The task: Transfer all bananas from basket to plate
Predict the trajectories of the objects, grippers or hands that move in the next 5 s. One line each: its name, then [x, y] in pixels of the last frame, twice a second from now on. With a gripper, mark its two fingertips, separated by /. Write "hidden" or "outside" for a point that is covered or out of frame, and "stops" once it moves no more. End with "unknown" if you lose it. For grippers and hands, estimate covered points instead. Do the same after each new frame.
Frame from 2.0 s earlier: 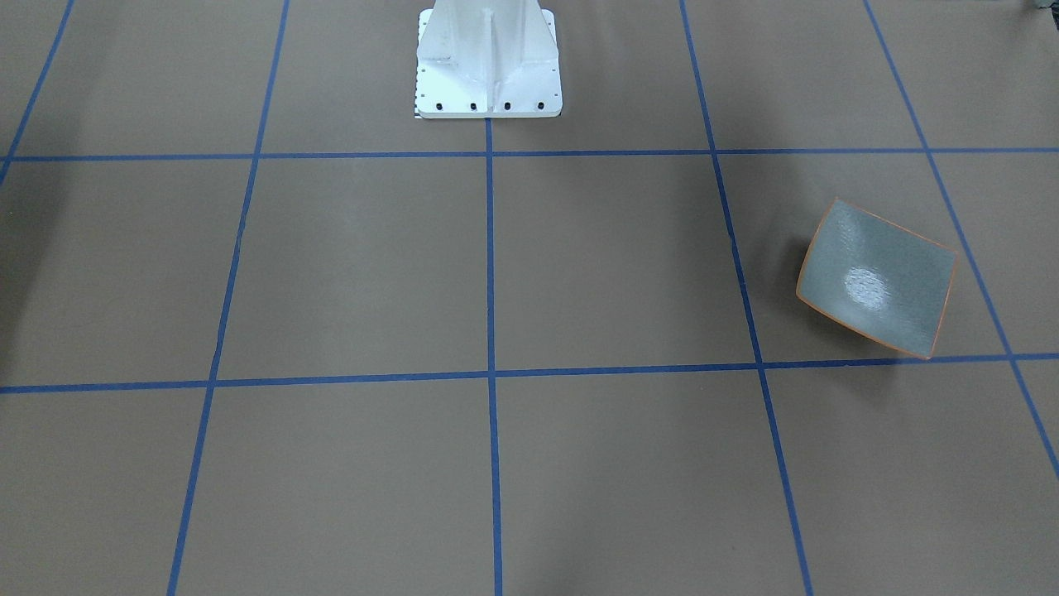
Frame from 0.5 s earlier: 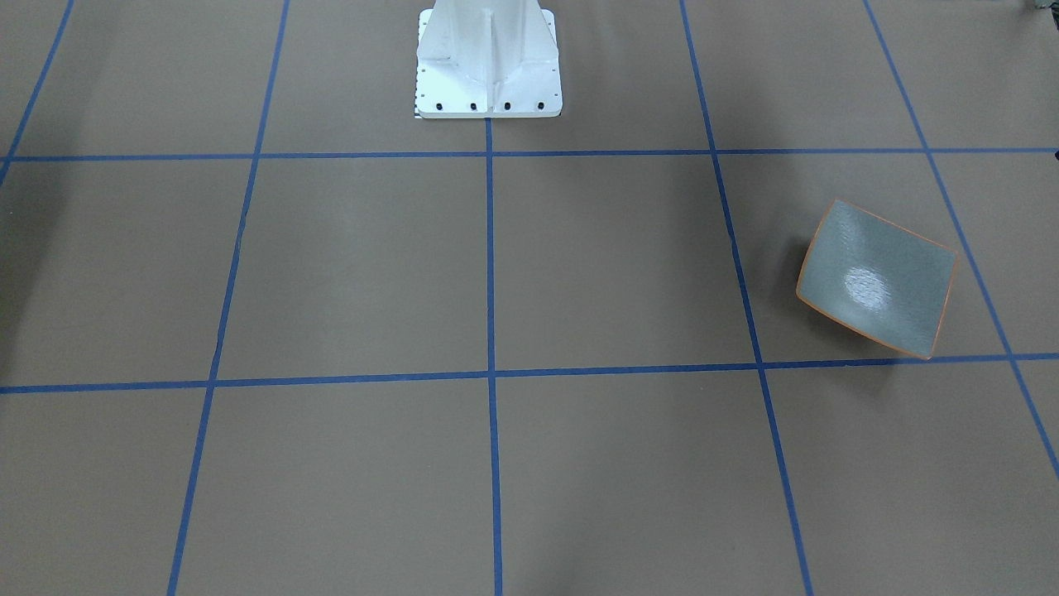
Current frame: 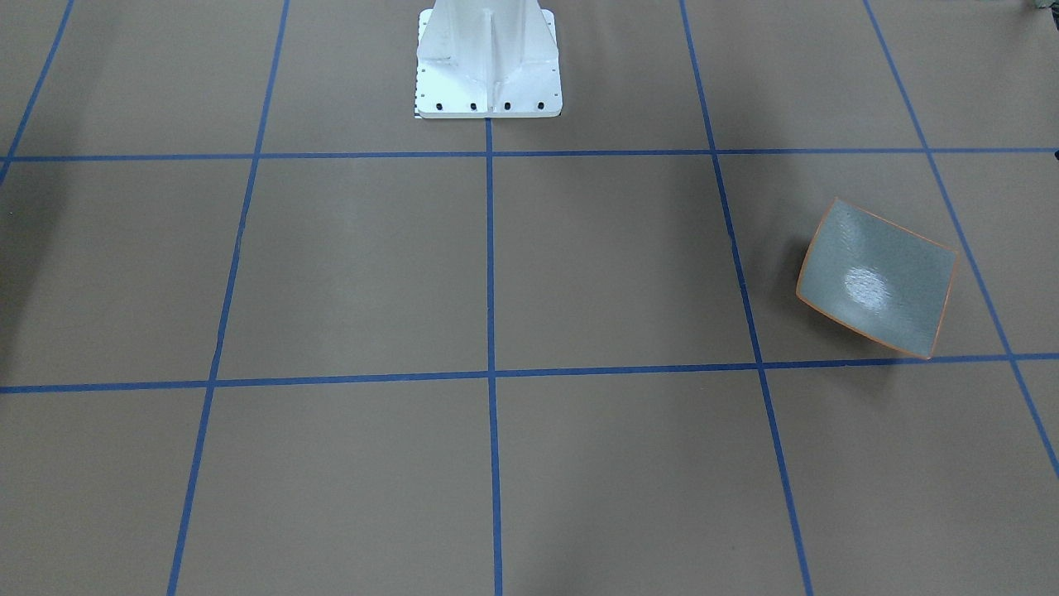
yellow banana: hidden hidden hidden hidden hidden hidden hidden hidden hidden [21, 252] [120, 227]
robot's left gripper: outside/[1057, 163] outside/[1057, 163] outside/[1057, 162] outside/[1057, 161] outside outside/[1057, 158] outside/[1057, 160] outside/[1057, 161] outside/[1057, 169] outside/[1015, 188] [952, 216]/[898, 203]
robot's right gripper: outside outside outside outside outside outside outside outside outside outside [137, 298]/[118, 297]

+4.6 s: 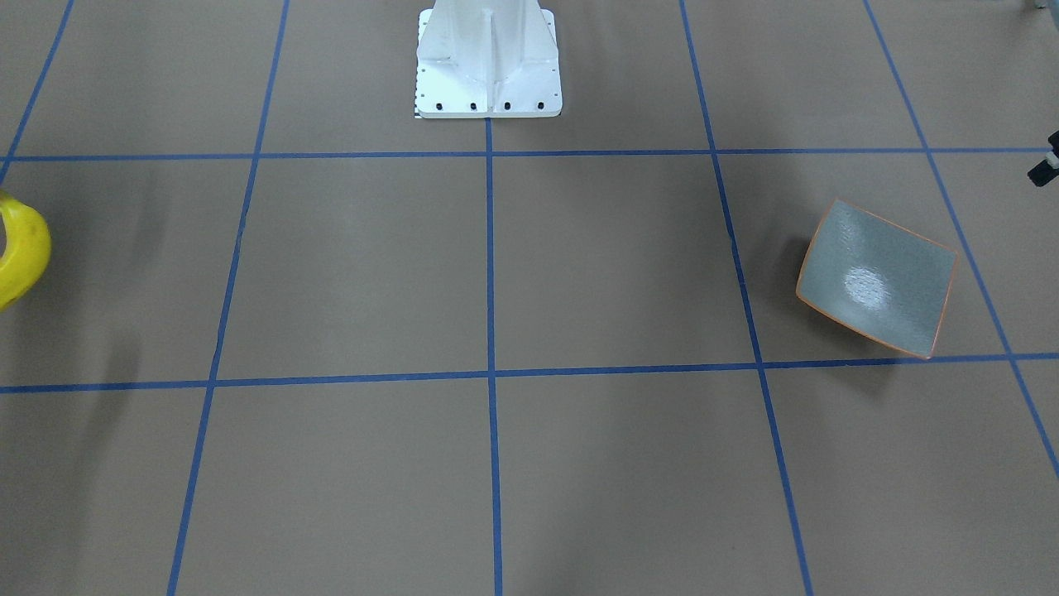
yellow banana: [21, 252] [155, 218] [288, 184] [377, 163] [424, 155] [444, 152] [450, 150] [455, 147] [459, 145] stops
robot's left gripper: [1045, 200]/[992, 192] [906, 218]/[852, 203] [727, 189]/[669, 168] [612, 146]/[551, 122] [553, 132]/[491, 113] [514, 149]/[453, 130] [495, 151]/[435, 134] [490, 153]/[431, 137] [486, 151]/[430, 136] [480, 151]/[431, 138] [469, 148]/[439, 140]
robot's right gripper: [14, 324]/outside [180, 284]/[160, 284] [292, 243]/[270, 245] [370, 226]/[347, 229] [408, 217]/[385, 220] [428, 215]/[404, 218] [431, 214]/[408, 216] [435, 211]/[412, 213] [438, 205]/[414, 208] stops

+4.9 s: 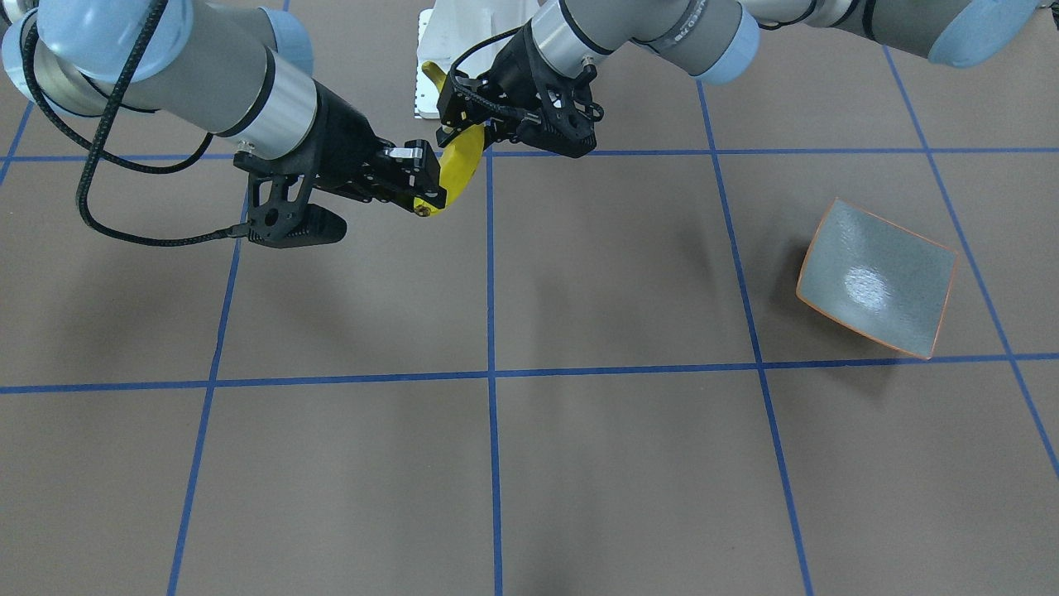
yellow banana: [462, 142] [472, 148] [482, 155] [555, 173] [685, 199] [800, 229] [877, 271] [893, 284] [888, 287] stops
robot's left gripper: [469, 149]/[439, 141] [468, 147]/[440, 140] [483, 147]/[457, 139] [568, 169]/[543, 165] [734, 203]/[711, 200] [868, 235]/[844, 233] [898, 265]/[874, 264] [912, 275]/[889, 276] [919, 276]/[895, 278] [939, 269]/[891, 273] [965, 261]/[919, 260]
robot's right gripper: [442, 201]/[418, 204] [450, 196]/[407, 204] [409, 192]/[347, 203] [268, 240]/[210, 244] [185, 271]/[129, 271] [166, 284]/[110, 280] [161, 284]/[104, 280] [161, 284]/[104, 280] [160, 286]/[102, 282] [160, 286]/[102, 282] [124, 289]/[67, 284]

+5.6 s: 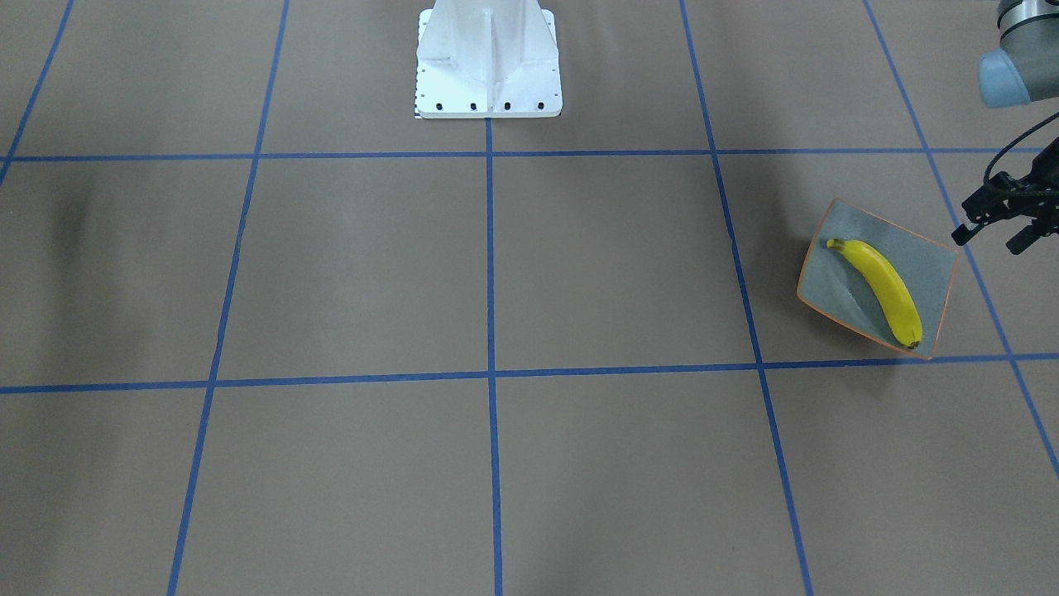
robot's left gripper: [1005, 252]/[954, 243] [1008, 248]/[957, 239] [1008, 244]/[957, 234] [1007, 240]/[956, 231] [1007, 237]/[956, 227] [1007, 234]/[956, 224] [1007, 232]/[956, 222] stops

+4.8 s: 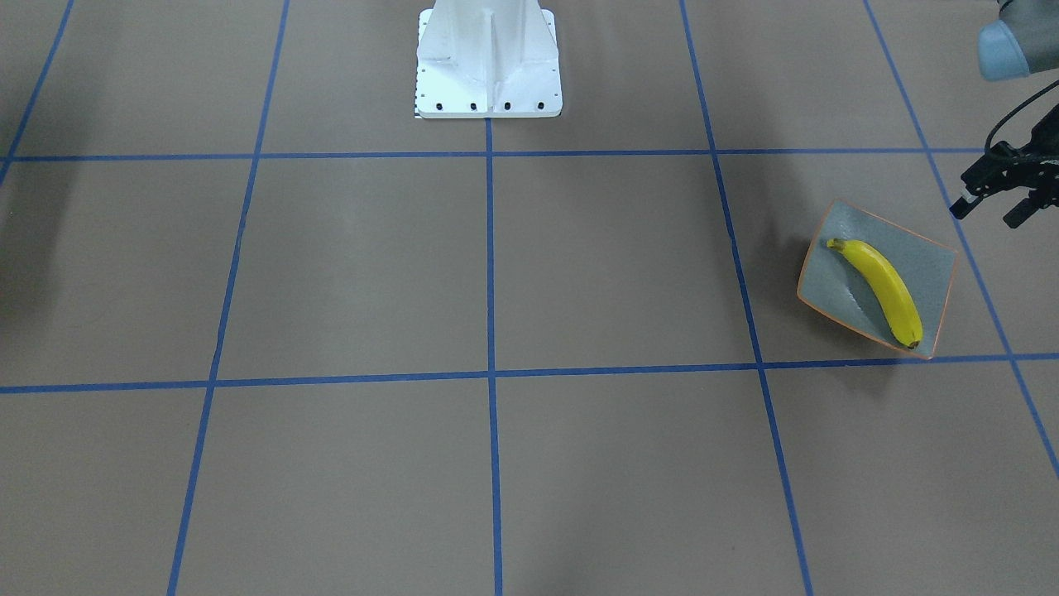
yellow banana: hidden hidden hidden hidden [121, 275] [245, 248] [343, 222] [420, 197] [444, 183] [461, 166] [468, 157]
robot's left gripper: [1003, 227]/[953, 217] [1002, 226]/[952, 218] [999, 229]/[950, 220] [970, 240]/[929, 234] [866, 245]/[830, 234] [715, 232]/[675, 223] [621, 199]/[576, 187] [572, 186]/[523, 170] [526, 176]/[477, 156] [516, 172]/[468, 152] [497, 170]/[449, 150]
robot's right gripper: outside outside outside outside [118, 247]/[83, 255] [288, 210]/[257, 220] [380, 193]/[351, 204] [439, 160]/[410, 173] [467, 138]/[439, 154] [479, 121]/[452, 139] [481, 115]/[455, 134]

